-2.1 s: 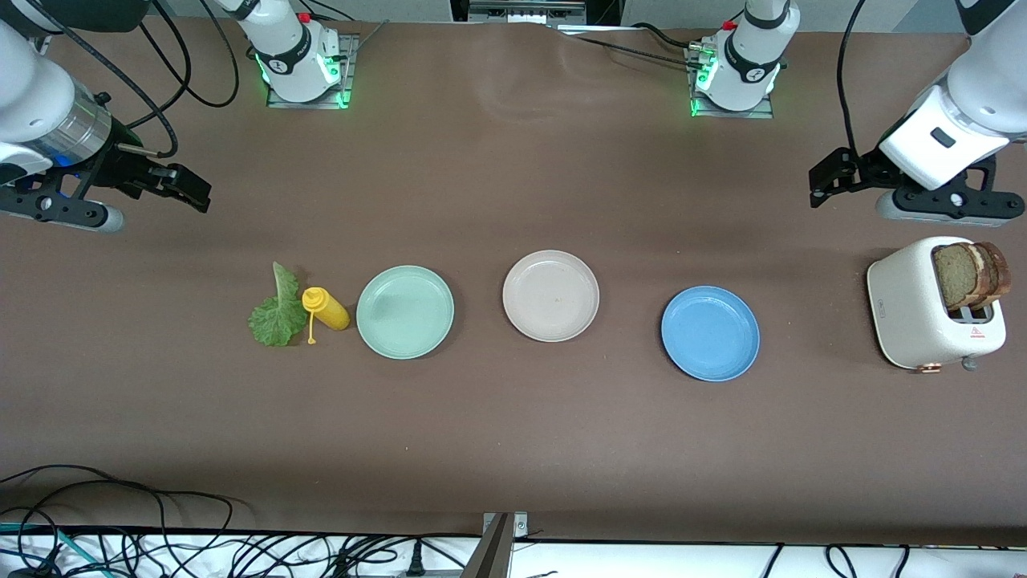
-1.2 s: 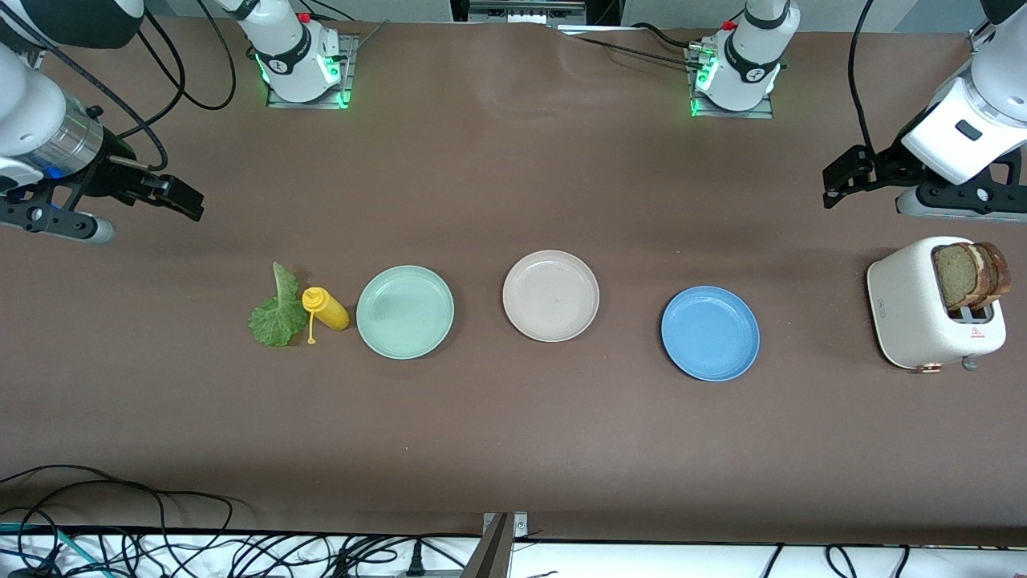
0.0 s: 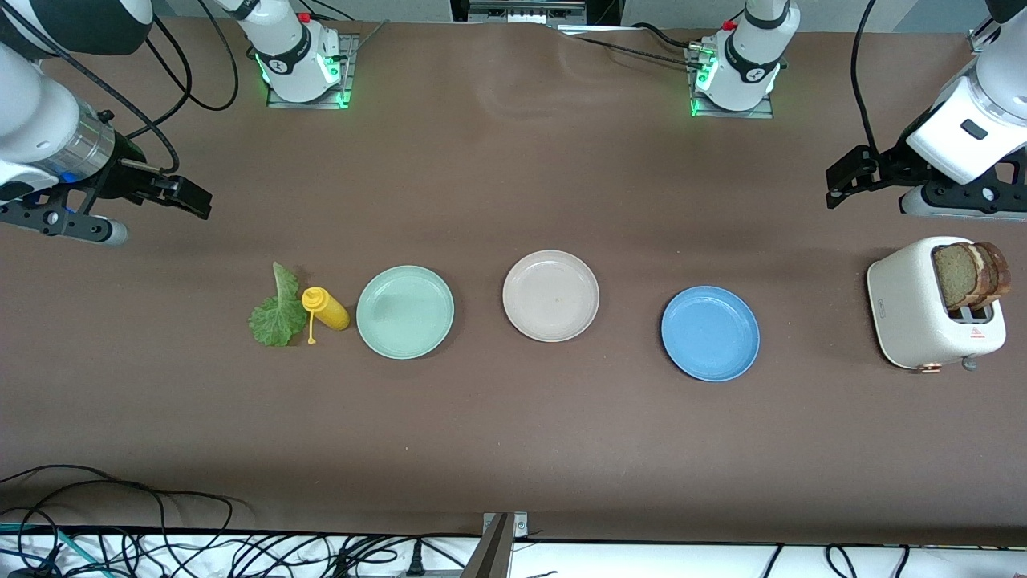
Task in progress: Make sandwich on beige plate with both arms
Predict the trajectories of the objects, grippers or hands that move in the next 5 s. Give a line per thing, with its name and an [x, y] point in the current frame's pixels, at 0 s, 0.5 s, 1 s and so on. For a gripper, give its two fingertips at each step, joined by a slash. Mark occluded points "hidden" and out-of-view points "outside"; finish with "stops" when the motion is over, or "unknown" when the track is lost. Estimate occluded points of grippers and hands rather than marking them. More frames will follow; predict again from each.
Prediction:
robot's left gripper: [831, 201]/[898, 206] [831, 201]/[898, 206] [829, 201]/[896, 205] [821, 203]/[887, 209] [814, 208]/[878, 215] [813, 209]/[877, 215] [813, 209]/[877, 215] [813, 209]/[877, 215] [816, 211]/[880, 217] [879, 245]/[944, 245] [929, 272]/[987, 272]
robot's right gripper: [144, 200]/[204, 213] [145, 201]/[205, 214] [148, 204]/[207, 218] [151, 205]/[210, 217] [156, 207]/[214, 218] [162, 213]/[220, 224] [164, 215]/[221, 226] [166, 216]/[224, 222] [180, 234]/[233, 239] [202, 250]/[251, 255] [223, 264]/[268, 268]

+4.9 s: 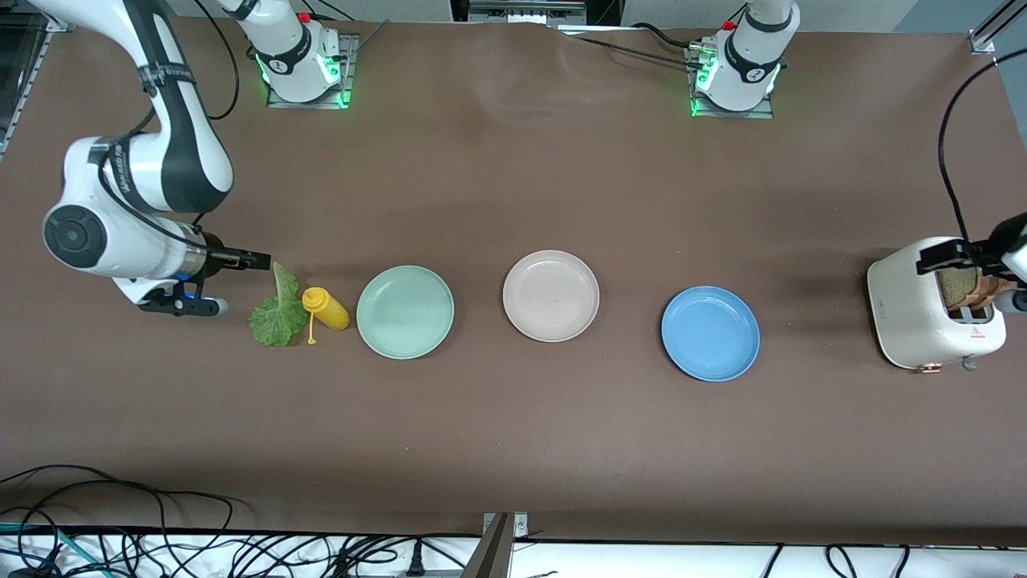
green lettuce leaf: [279, 311] [279, 311] [279, 311] [280, 311] [279, 313] [273, 315] [264, 306] [254, 289] [244, 273] [281, 268] [321, 275]
light brown bread slice: [960, 276] [960, 276] [960, 276] [959, 276] [958, 275] [962, 271] [885, 269] [768, 267] [651, 265] [585, 283] [558, 293]
robot's left gripper: [921, 268]/[982, 269] [938, 272]/[993, 272] [945, 268]/[996, 267] [939, 269]/[970, 268] [956, 268]/[962, 268] [980, 259]/[985, 258] [953, 247]/[959, 248] [801, 249]/[806, 251] [665, 252]/[668, 254] [603, 273]/[606, 274] [577, 287]/[579, 289]
robot's right gripper: [217, 260]/[264, 264] [234, 275]/[278, 279] [246, 285]/[287, 288] [253, 289]/[293, 293] [260, 295]/[296, 298] [274, 301]/[280, 302] [241, 288]/[244, 288] [216, 270]/[220, 270] [250, 253]/[254, 253] [286, 247]/[289, 247] [329, 253]/[332, 254]

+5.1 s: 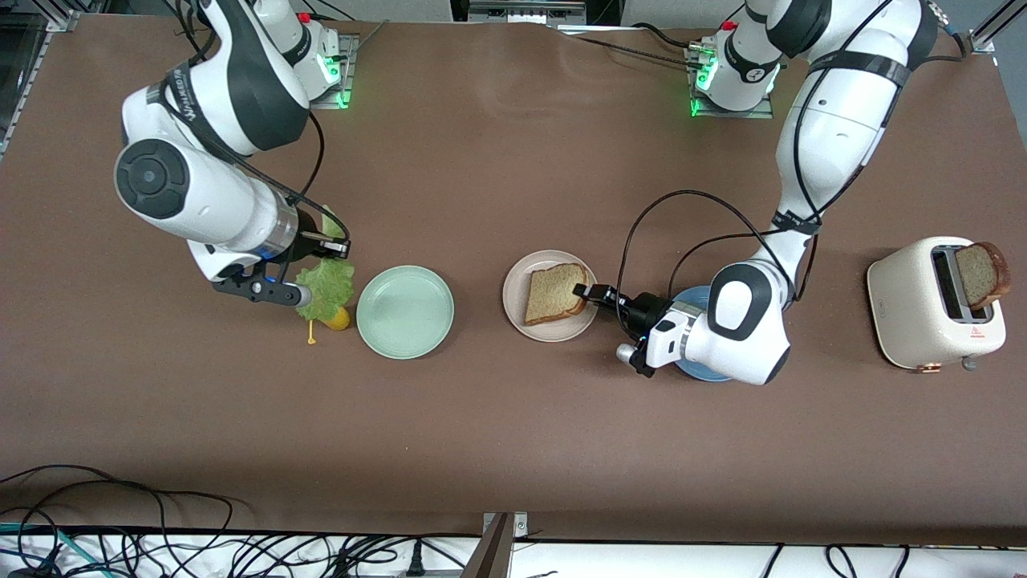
green lettuce leaf: [326, 276] [349, 278] [359, 278] [400, 278] [465, 287] [506, 297] [539, 301] [552, 305] stops
robot's left gripper: [576, 288]/[578, 289] [579, 289]/[583, 293] [615, 295]/[630, 315] [658, 303]/[681, 332] [717, 296]/[758, 326] [771, 266]/[833, 284] [804, 209]/[869, 221] [797, 199]/[862, 211] [802, 197]/[867, 209] [809, 207]/[875, 217] [820, 213]/[886, 221]
robot's right gripper: [332, 254]/[335, 255] [356, 258]/[359, 259] [363, 260]/[366, 260] [409, 259]/[412, 260] [475, 273]/[478, 274] [522, 284]/[525, 285] [556, 287]/[559, 288] [561, 292]/[569, 295] [548, 285]/[581, 298] [504, 281]/[545, 302] [416, 259]/[463, 281]

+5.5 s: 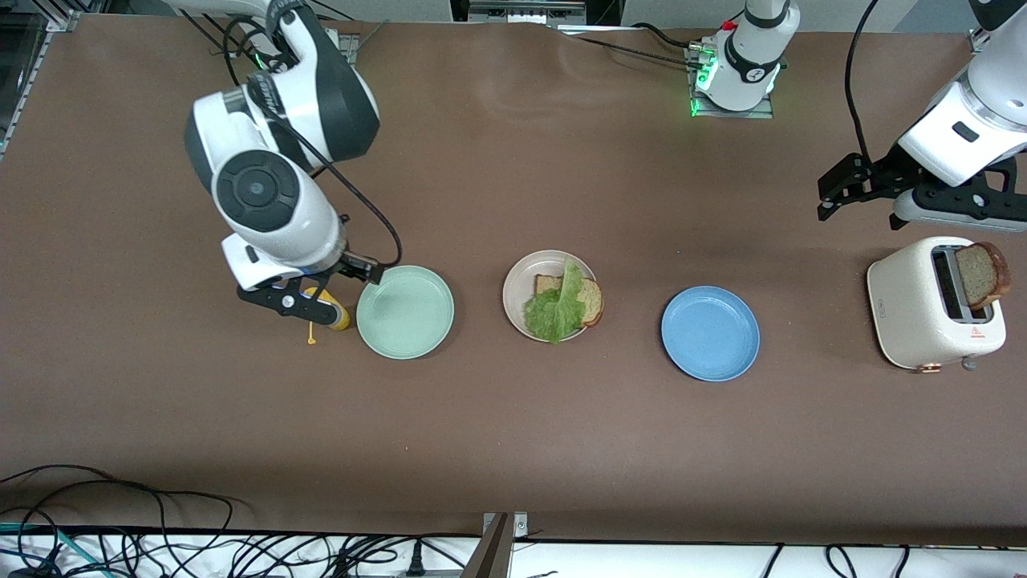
robot's right gripper: [310, 258]/[364, 276] [251, 261]/[311, 258] [205, 283]/[257, 264] [232, 292]/[273, 260] [254, 300]/[285, 264] [278, 316]/[301, 278] [291, 323]/[312, 286] [299, 326]/[320, 289] [315, 326]/[335, 288] [324, 331]/[343, 294] [333, 326]/[342, 309]

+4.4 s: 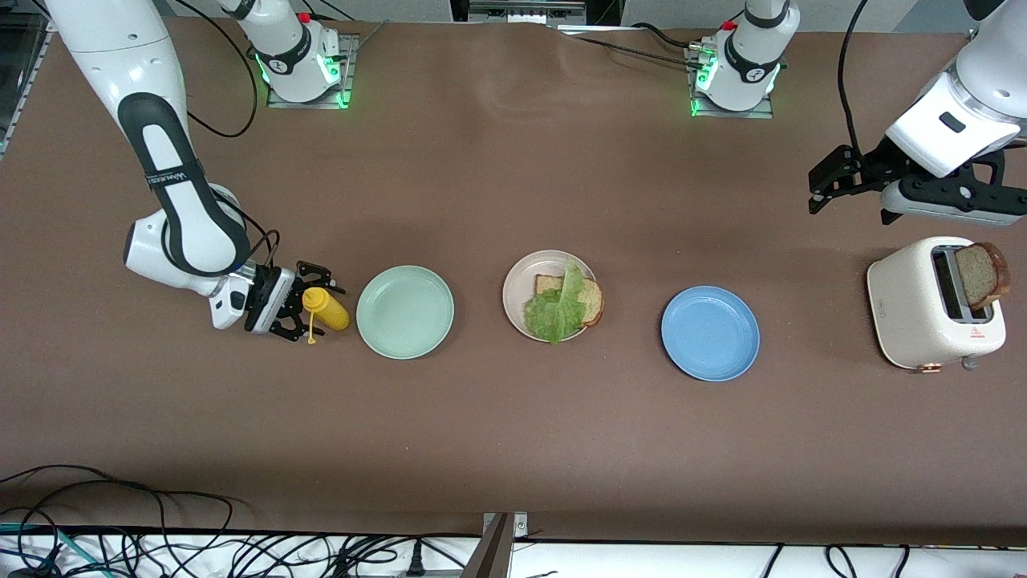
yellow mustard bottle: [326, 308] [326, 313] [331, 322] [344, 325] [367, 319] [396, 309] [442, 298] [485, 283] [496, 277] stops
robot's right gripper: [322, 331]/[342, 293] [331, 327]/[342, 305] [340, 330]/[348, 317] [342, 333]/[347, 324] [361, 327]/[368, 318] [387, 313]/[394, 304] [423, 303]/[430, 296] [467, 285]/[474, 278] [485, 277]/[492, 271] [484, 276]/[491, 269] [481, 270]/[486, 263]

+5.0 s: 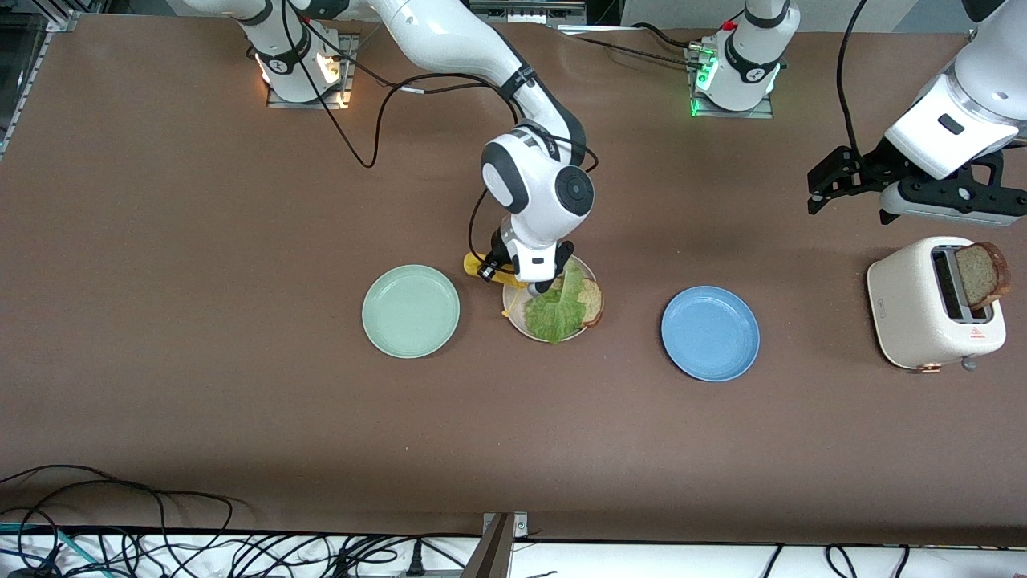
yellow mustard bottle: [494, 270] [493, 267] [494, 267] [471, 273] [407, 283] [341, 293] [286, 306] [277, 321] [302, 329] [316, 333] [326, 333]
robot's left gripper: [812, 208]/[879, 217] [812, 208]/[879, 217] [812, 208]/[879, 217] [812, 208]/[878, 217] [822, 218]/[887, 225] [905, 249]/[964, 245] [968, 259]/outside [968, 266]/[1020, 263] [966, 270]/[1004, 267] [978, 271]/[985, 270] [1002, 266]/[1008, 265]
robot's right gripper: [481, 270]/[487, 264] [479, 268]/[483, 260] [482, 268]/[487, 261] [461, 274]/[468, 266] [403, 271]/[412, 263] [336, 286]/[345, 278] [279, 308]/[288, 300] [275, 324]/[284, 316] [306, 333]/[314, 326] [319, 336]/[327, 329] [331, 335]/[338, 328]

